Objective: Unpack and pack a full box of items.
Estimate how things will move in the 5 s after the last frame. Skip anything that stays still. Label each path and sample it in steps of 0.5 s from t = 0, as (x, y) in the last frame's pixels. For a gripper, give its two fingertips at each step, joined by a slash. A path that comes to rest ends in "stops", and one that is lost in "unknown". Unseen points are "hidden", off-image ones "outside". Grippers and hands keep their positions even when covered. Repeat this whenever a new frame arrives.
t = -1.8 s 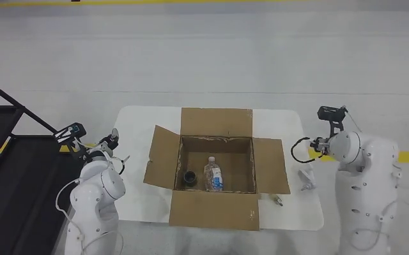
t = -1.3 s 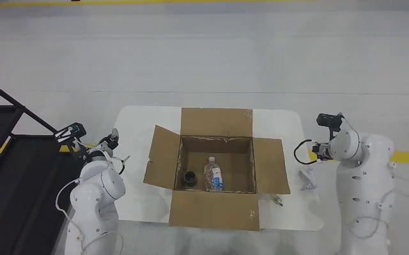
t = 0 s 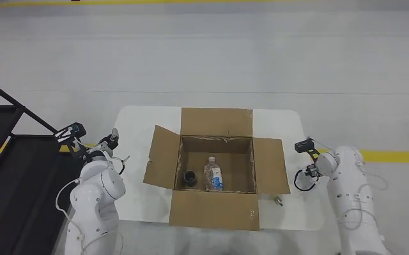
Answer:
white plastic faucet: (308, 177) (307, 177) (306, 173) (314, 157) (302, 151) (277, 154) (255, 155) (238, 158) hidden hidden (229, 178)
right gripper: (306, 170)/(309, 177) (303, 173)/(307, 179) (303, 170)/(307, 174) (312, 152)/(314, 157) (299, 147)/(303, 150) (274, 153)/(280, 152) (250, 158)/(256, 155) (227, 169)/(233, 165) (222, 177)/(230, 173) (230, 172)/(239, 166) (257, 165)/(265, 160)

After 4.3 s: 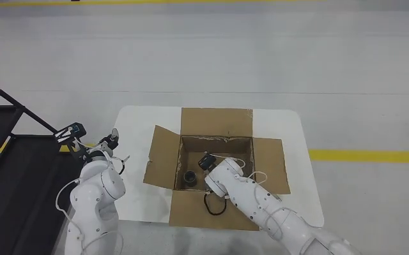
small metal valve: (277, 200) hidden (277, 200) (277, 200) (277, 200) (277, 200) (277, 200) (277, 200) (277, 200) (273, 199) (284, 191)
right gripper: (221, 178)/(231, 172) (243, 162)/(251, 157) (277, 170)/(286, 164) (292, 173)/(301, 169) (293, 173)/(303, 171) (294, 173)/(304, 174) (286, 186)/(295, 184) (276, 202)/(283, 197) (272, 201)/(279, 196) (272, 200)/(275, 198) (282, 192)/(285, 190)

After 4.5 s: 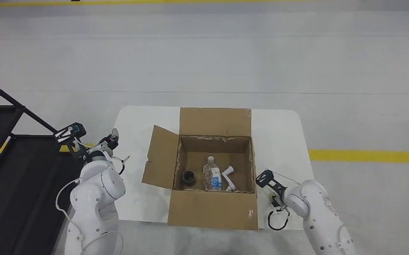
small metal valve: (273, 199) (284, 191) (294, 184) (305, 177) (283, 166) hidden hidden hidden hidden hidden (223, 163)
right gripper: (272, 200)/(275, 198) (282, 192)/(285, 190) (292, 184)/(295, 182) (302, 177)/(305, 174) (280, 168)/(284, 164) (229, 162)/(233, 159) (222, 164)/(227, 161) (219, 165)/(224, 161) (217, 164)/(226, 158) (233, 156)/(241, 151) (261, 148)/(267, 146)

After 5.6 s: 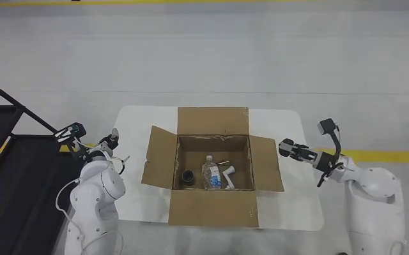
cardboard box: (213, 166) (213, 166) (213, 166) (213, 166) (219, 165) (231, 165) stops
white plastic faucet: (228, 177) (228, 177) (228, 177) (228, 177) (234, 176) (245, 176) stops
small metal valve: (223, 163) (223, 163) (223, 163) (223, 163) (229, 163) (238, 163) stops
clear water bottle: (212, 174) (212, 174) (212, 174) (212, 174) (217, 173) (227, 173) stops
black pipe fitting: (188, 177) (188, 177) (188, 177) (188, 177) (194, 177) (204, 176) stops
left gripper: (115, 129)/(116, 136) (115, 129)/(116, 136) (115, 129)/(116, 136) (115, 129)/(116, 136) (115, 129)/(116, 136) (115, 129)/(116, 136) (115, 129)/(116, 136) (115, 129)/(116, 136) (115, 129)/(116, 136) (136, 133)/(135, 140) (163, 140)/(158, 146)
right gripper: (279, 146)/(281, 150) (293, 157)/(292, 166) (274, 164)/(273, 172) (272, 165)/(273, 169) (278, 163)/(280, 165) (293, 158)/(294, 161) (287, 157)/(288, 160) (260, 161)/(263, 165) (251, 159)/(255, 164) (270, 145)/(271, 153) (293, 138)/(291, 147)

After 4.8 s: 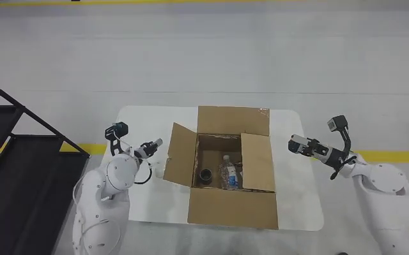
left gripper: (161, 140)/(157, 146) (167, 140)/(160, 147) (178, 142)/(173, 149) (192, 147)/(185, 152) (219, 153)/(212, 157) (226, 159)/(220, 162) (220, 156)/(214, 159) (200, 146)/(193, 152) (192, 141)/(186, 148) stops
right gripper: (292, 136)/(289, 145) (295, 140)/(293, 149) (310, 138)/(309, 144) (301, 149)/(300, 154) (304, 145)/(303, 151) (309, 140)/(307, 146) (297, 128)/(296, 134) (292, 127)/(292, 132) (278, 122)/(278, 127) (271, 124)/(271, 129) (266, 127)/(267, 132)

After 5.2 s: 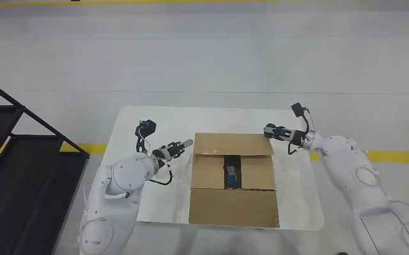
cardboard box: (234, 175) (234, 175) (234, 175) (234, 175) (234, 175) (234, 170) (234, 167) stops
left gripper: (192, 141)/(185, 148) (186, 160)/(181, 165) (175, 173)/(170, 177) (180, 198)/(175, 202) (183, 212)/(178, 215) (197, 205)/(191, 208) (203, 186)/(197, 191) (204, 177)/(198, 182) (202, 175)/(197, 180) (197, 172)/(192, 178) (186, 169)/(182, 175)
right gripper: (265, 129)/(265, 133) (259, 130)/(261, 134) (256, 131)/(258, 135) (253, 135)/(254, 138) (254, 136)/(254, 140) (253, 135)/(254, 139) (260, 122)/(261, 126) (259, 124)/(260, 129) (248, 143)/(249, 146) (240, 154)/(242, 157) (239, 154)/(241, 157)

